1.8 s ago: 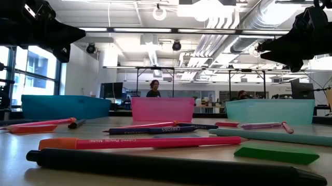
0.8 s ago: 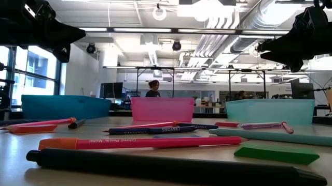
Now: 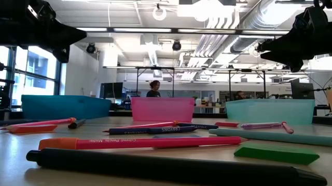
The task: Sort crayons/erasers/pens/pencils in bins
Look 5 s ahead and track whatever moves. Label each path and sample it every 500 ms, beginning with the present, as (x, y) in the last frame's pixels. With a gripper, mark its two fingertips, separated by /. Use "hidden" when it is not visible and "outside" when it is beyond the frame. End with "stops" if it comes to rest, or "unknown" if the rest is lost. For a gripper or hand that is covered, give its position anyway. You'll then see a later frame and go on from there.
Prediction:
robot's left gripper: (87, 36)/(87, 36) (87, 33)/(87, 33) (86, 19)/(86, 19) (87, 25)/(86, 22) (89, 27)/(86, 16) (90, 19)/(90, 10) (83, 46)/(88, 40) (77, 70)/(86, 66) (72, 90)/(82, 88) (64, 106)/(75, 107) (64, 115)/(74, 116)
robot's right gripper: (261, 50)/(260, 57) (261, 50)/(260, 57) (261, 50)/(260, 57) (261, 50)/(260, 57) (261, 50)/(260, 57) (261, 50)/(260, 57) (261, 48)/(259, 55) (260, 45)/(260, 55) (262, 43)/(260, 54) stops

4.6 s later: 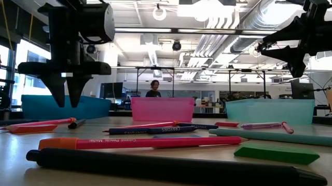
pink pencil with orange eraser cap: (40, 123) (40, 123) (40, 123) (34, 122) (41, 108) (74, 77) (87, 68) (82, 82) (79, 93) hidden hidden
robot's left gripper: (64, 108)/(74, 109) (64, 116)/(74, 118) (68, 123)/(77, 125) (74, 124)/(75, 125) (80, 108)/(81, 108) (100, 66)/(101, 65) (98, 54)/(99, 54) (97, 70)/(97, 70) (93, 86)/(94, 86) (91, 92)/(92, 92) (92, 91)/(97, 91)
robot's right gripper: (262, 42)/(260, 53) (262, 42)/(260, 54) (262, 42)/(260, 54) (262, 42)/(260, 54) (262, 42)/(260, 54) (262, 35)/(260, 48) (260, 29)/(259, 42) (261, 16)/(259, 29) (250, 15)/(250, 26) (242, 36)/(244, 46) (245, 56)/(247, 64)

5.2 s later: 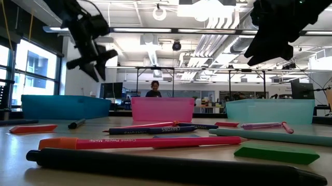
pinkish red eraser: (227, 124) (227, 124) (227, 124) (227, 124) (227, 124) (228, 124) (219, 116) (195, 96) (169, 74) (166, 92) hidden
robot's left gripper: (100, 79)/(105, 78) (112, 54)/(116, 51) (115, 38)/(117, 33) (114, 38)/(117, 33) (114, 38)/(117, 33) (114, 39)/(117, 34) (114, 39)/(117, 34) (114, 39)/(116, 34) (113, 39)/(116, 35) (101, 52)/(105, 48) (85, 67)/(89, 64)
robot's right gripper: (245, 59)/(248, 66) (238, 75)/(242, 78) (231, 101)/(240, 103) (225, 125)/(234, 125) (233, 130)/(239, 129) (237, 130)/(240, 130) (225, 117)/(229, 118) (185, 81)/(188, 83) (165, 70)/(168, 72) (166, 94)/(169, 95) (170, 100)/(173, 100)

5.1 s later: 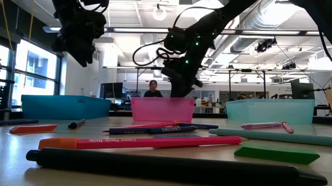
dark blue pen: (16, 122) (16, 122) (16, 122) (16, 122) (16, 122) (16, 122) (26, 115) (51, 97) (76, 79) (91, 69) hidden
robot's left gripper: (87, 67)/(91, 65) (80, 66)/(84, 63) (68, 64)/(71, 60) (37, 80)/(41, 78) (19, 95)/(26, 94) (7, 115)/(15, 115) (1, 128)/(8, 130) (7, 130)/(8, 130) (41, 111)/(42, 111) (120, 44)/(121, 43) (141, 6)/(141, 6)
robot's right gripper: (171, 102)/(174, 102) (173, 104)/(176, 104) (169, 93)/(175, 95) (168, 81)/(174, 83) (175, 65)/(178, 67) (176, 63)/(179, 65) (177, 64)/(180, 65) (183, 53)/(186, 55) (188, 19)/(188, 28) (182, 3)/(180, 14) outside

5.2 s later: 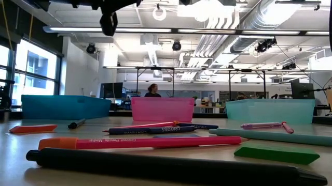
dark blue pen: hidden hidden hidden hidden (152, 7) (172, 28) (198, 57) (214, 73) hidden hidden hidden
robot's left gripper: outside outside outside outside (147, 8)/(147, 2) (143, 41)/(144, 36) (135, 54)/(137, 51) (126, 63)/(129, 61) (124, 67)/(127, 64) (122, 70)/(125, 68) (121, 72)/(124, 70)
robot's right gripper: outside outside outside outside outside (168, 25)/(168, 26) (193, 59)/(194, 59) (212, 74)/(213, 74) (231, 90)/(231, 90) (243, 103)/(244, 103) (250, 109)/(253, 110)

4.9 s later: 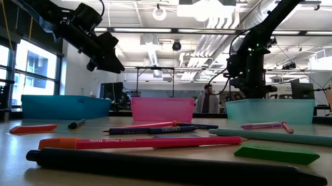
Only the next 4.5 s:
translucent purple pen: (261, 126) (261, 126) (261, 126) (261, 126) (261, 126) (261, 126) (263, 126) (261, 126) (256, 105) (253, 74)
light pink pen: (287, 127) (287, 127) (287, 127) (287, 127) (287, 127) (287, 127) (288, 127) (305, 130) (331, 134) (330, 133)
robot's left gripper: (121, 72)/(124, 70) (119, 73)/(122, 71) (106, 68)/(108, 66) (100, 70)/(101, 66) stops
robot's right gripper: (250, 109)/(252, 110) (248, 100)/(254, 101) (237, 77)/(241, 79) (246, 72)/(244, 74) (260, 84)/(254, 85) (262, 112)/(252, 111) (265, 133)/(254, 131) (257, 133)/(256, 132) (244, 109)/(244, 109) (263, 59)/(263, 60)

